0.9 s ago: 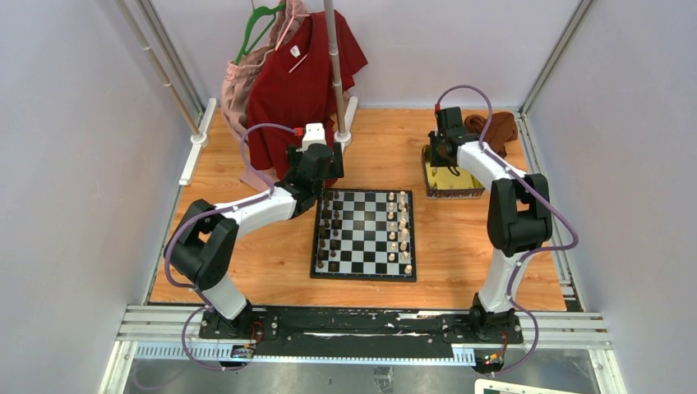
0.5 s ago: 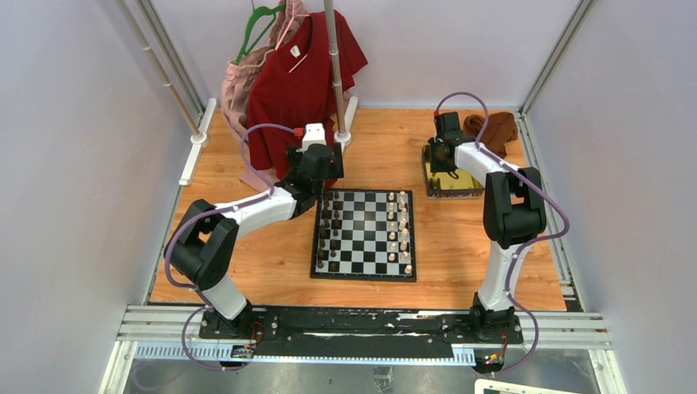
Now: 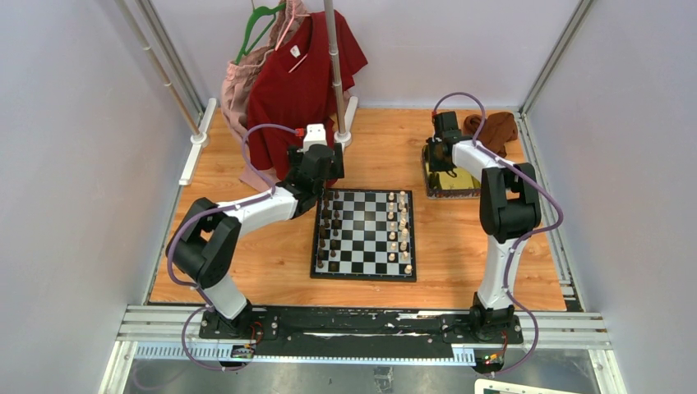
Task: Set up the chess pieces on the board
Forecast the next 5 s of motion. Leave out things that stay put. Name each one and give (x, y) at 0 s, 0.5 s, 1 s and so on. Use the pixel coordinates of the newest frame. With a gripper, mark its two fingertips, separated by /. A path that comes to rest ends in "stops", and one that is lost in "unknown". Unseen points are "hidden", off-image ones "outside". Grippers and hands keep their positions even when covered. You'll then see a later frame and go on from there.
robot's left gripper: (306, 162)/(336, 160) (306, 161)/(336, 160) (303, 168)/(332, 166) (295, 177)/(325, 174) (291, 182)/(321, 178) (290, 182)/(320, 179) (289, 182)/(319, 178) (289, 182)/(319, 179) (289, 183)/(319, 180) (289, 182)/(319, 179) (276, 157)/(308, 152)
robot's right gripper: (434, 170)/(438, 170) (435, 168)/(436, 168) (439, 160)/(440, 160) (410, 182)/(411, 182) (392, 246)/(393, 245) (393, 267)/(394, 266) (394, 268)/(395, 267) (392, 267)/(393, 266) (388, 269)/(394, 265) (387, 262)/(393, 257) (415, 157)/(427, 154)

